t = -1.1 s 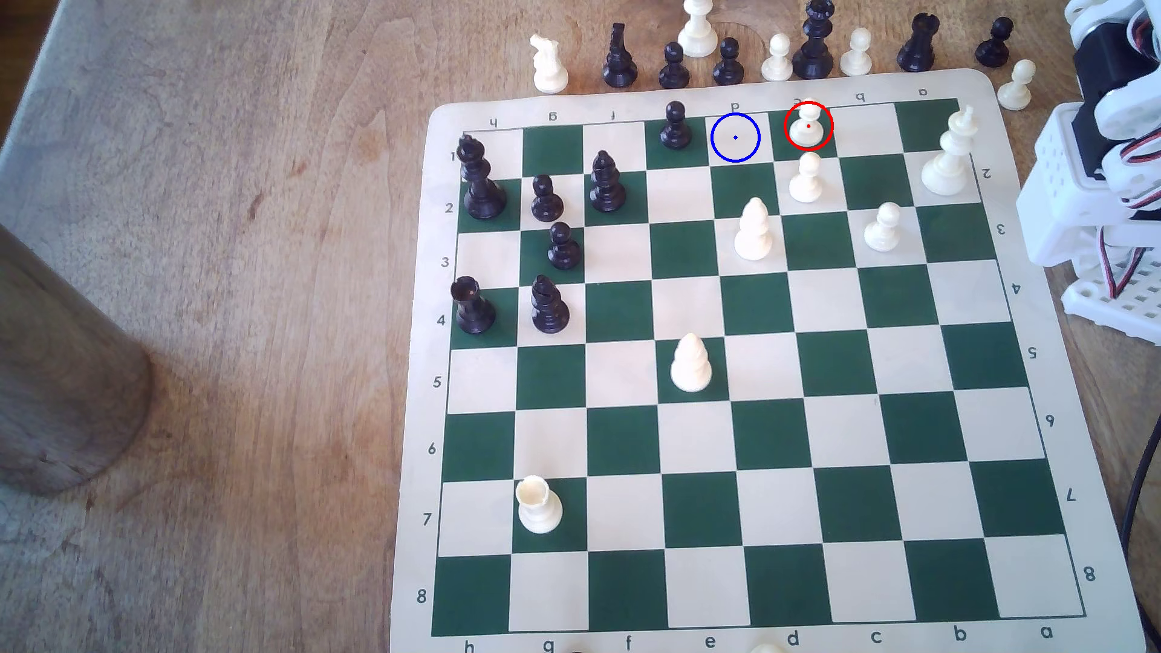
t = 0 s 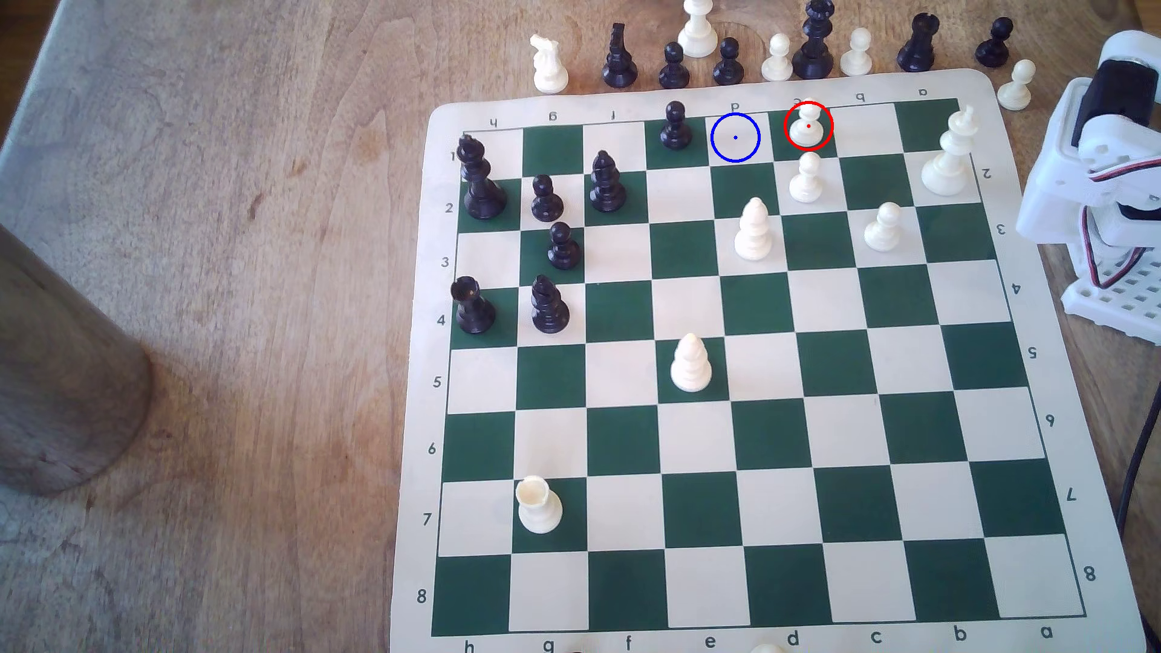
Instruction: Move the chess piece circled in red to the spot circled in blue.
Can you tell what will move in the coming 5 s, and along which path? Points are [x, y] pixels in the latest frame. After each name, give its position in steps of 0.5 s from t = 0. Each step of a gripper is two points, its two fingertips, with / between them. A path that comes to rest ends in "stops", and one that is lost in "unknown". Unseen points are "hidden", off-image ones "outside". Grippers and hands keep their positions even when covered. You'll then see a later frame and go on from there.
white pawn: [807, 125] [807, 125] [807, 125] [807, 125] [807, 125] [807, 125] [807, 125] [807, 125] [807, 125] [807, 123] [788, 91]
gripper: outside outside [902, 17]/[870, 78] [895, 72]/[863, 120] [863, 81]/[830, 120] [835, 102]/[807, 136] [821, 102]/[790, 131] [810, 96]/[781, 122] [796, 106]/[772, 128] [794, 103]/[787, 110] [789, 65]/[782, 72]

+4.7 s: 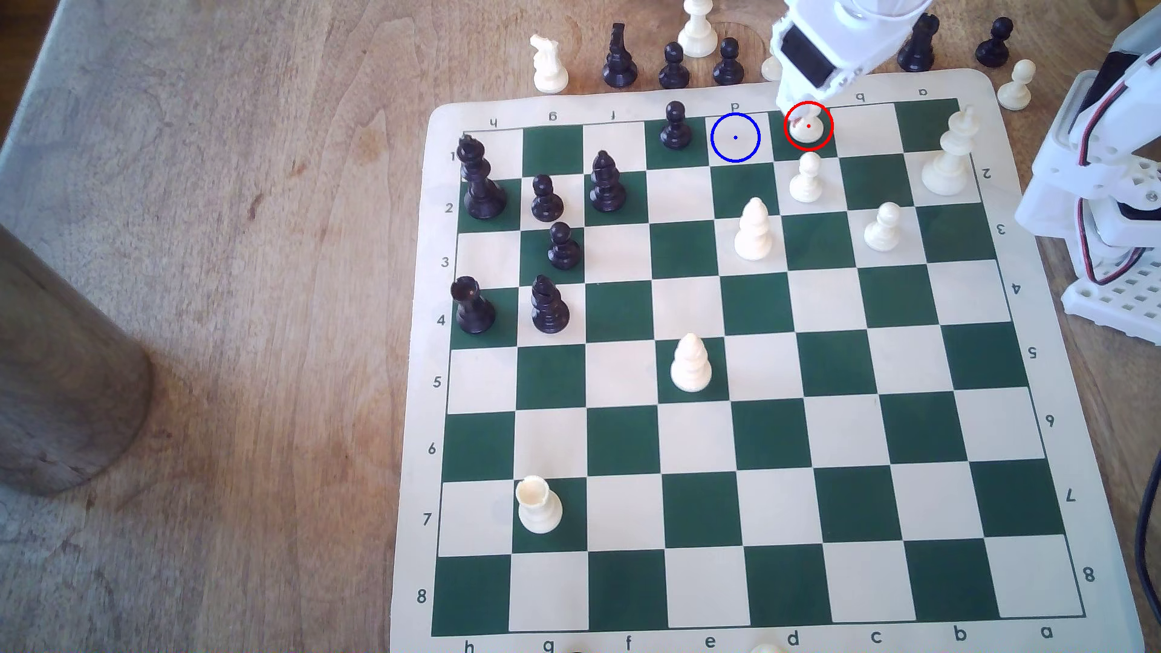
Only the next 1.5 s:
white pawn: [807, 122] [775, 71] [737, 98] [733, 131]
gripper: [794, 100]/[787, 107] [764, 52]/[757, 59] [727, 88]/[720, 95] [718, 104]/[712, 111]

